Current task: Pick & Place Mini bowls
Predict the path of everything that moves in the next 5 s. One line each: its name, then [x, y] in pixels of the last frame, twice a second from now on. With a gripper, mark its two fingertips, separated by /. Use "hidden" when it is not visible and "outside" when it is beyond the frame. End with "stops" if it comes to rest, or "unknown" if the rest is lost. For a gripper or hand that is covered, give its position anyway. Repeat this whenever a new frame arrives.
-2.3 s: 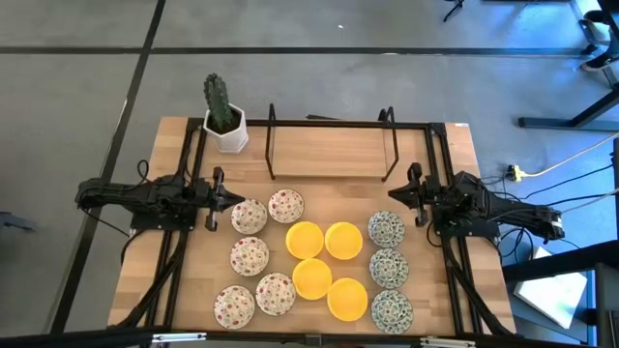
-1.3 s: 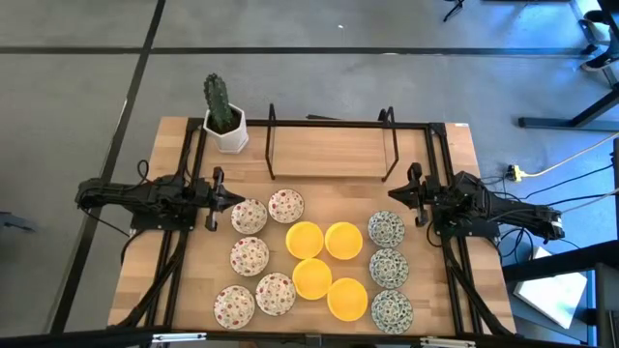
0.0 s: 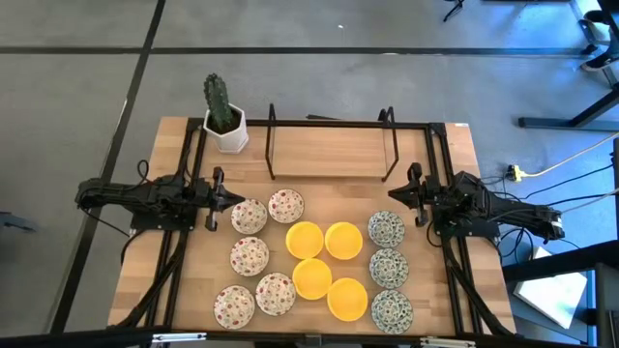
robot's left gripper: [245, 200]/[245, 200] [245, 200]/[245, 200] [245, 199]/[245, 200] [242, 195]/[242, 195] [241, 193]/[241, 193] [242, 185]/[242, 185] stops

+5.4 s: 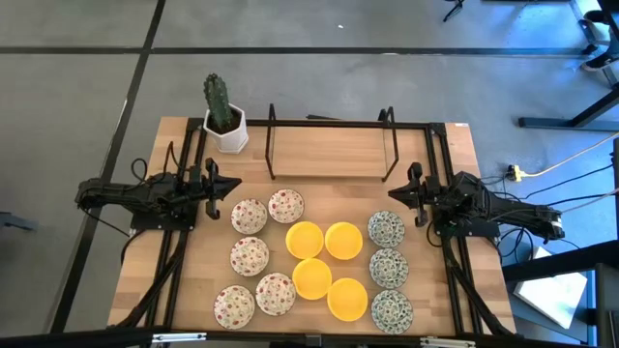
robot's left gripper: [241, 181]/[241, 181] [241, 181]/[241, 181] [241, 181]/[241, 181] [241, 181]/[241, 181] [241, 185]/[241, 185] [237, 177]/[237, 177] [241, 177]/[243, 182] [239, 187]/[244, 198] [238, 188]/[244, 198] [239, 193]/[244, 203] [241, 195]/[245, 205]

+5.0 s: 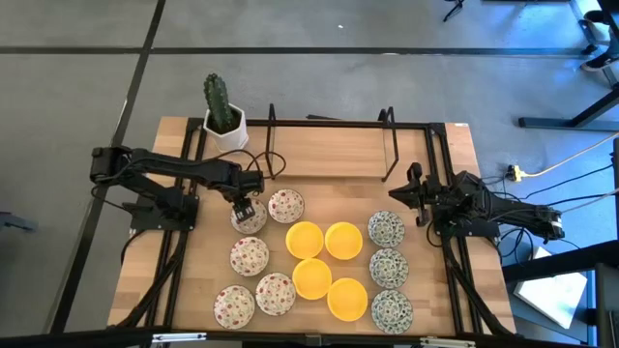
white floral mini bowl: [249, 217] [250, 215] [251, 213] [255, 199] [288, 167] [312, 136] [309, 138] [305, 145] [303, 148] [301, 147] [300, 143]
robot's left gripper: [241, 195]/[245, 205] [243, 197]/[244, 200] [248, 195]/[248, 195] [250, 182]/[250, 182] [282, 146]/[282, 146] [312, 115]/[312, 115] [299, 123]/[299, 123] [298, 132]/[298, 132] [296, 134]/[296, 135] [296, 134]/[296, 134] [290, 130]/[292, 134]

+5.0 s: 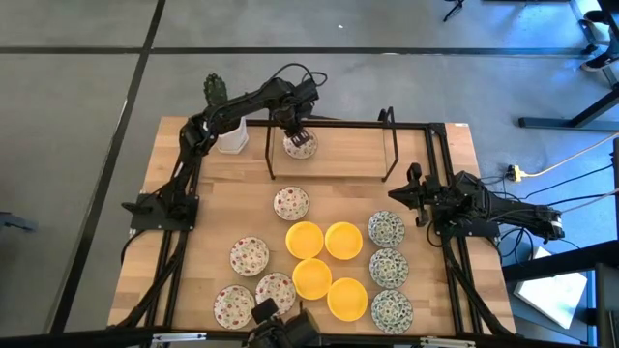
robot's left gripper: [290, 130]/[292, 134] [289, 126]/[293, 134] [252, 114]/[254, 118] [204, 135]/[204, 135] [248, 179]/[248, 179] [242, 185]/[242, 186] [245, 189]/[245, 189] stops
robot's right gripper: [388, 195]/[388, 193] [388, 195]/[388, 193] [389, 196]/[388, 194] [389, 196]/[388, 194] [389, 196]/[388, 194] [389, 196]/[388, 194] [389, 196]/[388, 194] [389, 196]/[388, 194] [401, 178]/[401, 178] [390, 187]/[391, 183] [397, 198]/[405, 188]

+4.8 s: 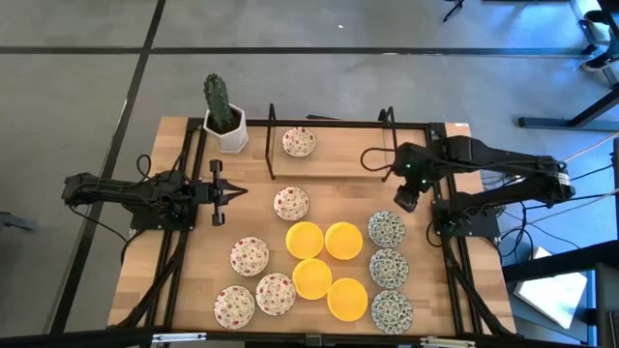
teal patterned mini bowl: [386, 229] [386, 229] [386, 229] [386, 229] [386, 229] [384, 228] [373, 211] [399, 207] [390, 207] [397, 189] [389, 154]
robot's right gripper: [395, 197]/[401, 188] [395, 201]/[404, 190] [387, 219]/[394, 209] [385, 221]/[393, 212] [385, 222]/[392, 214] [385, 217]/[386, 216] [371, 193]/[371, 193] [398, 187]/[398, 186] [390, 191]/[390, 190] [390, 185]/[390, 185] [405, 126]/[405, 125]

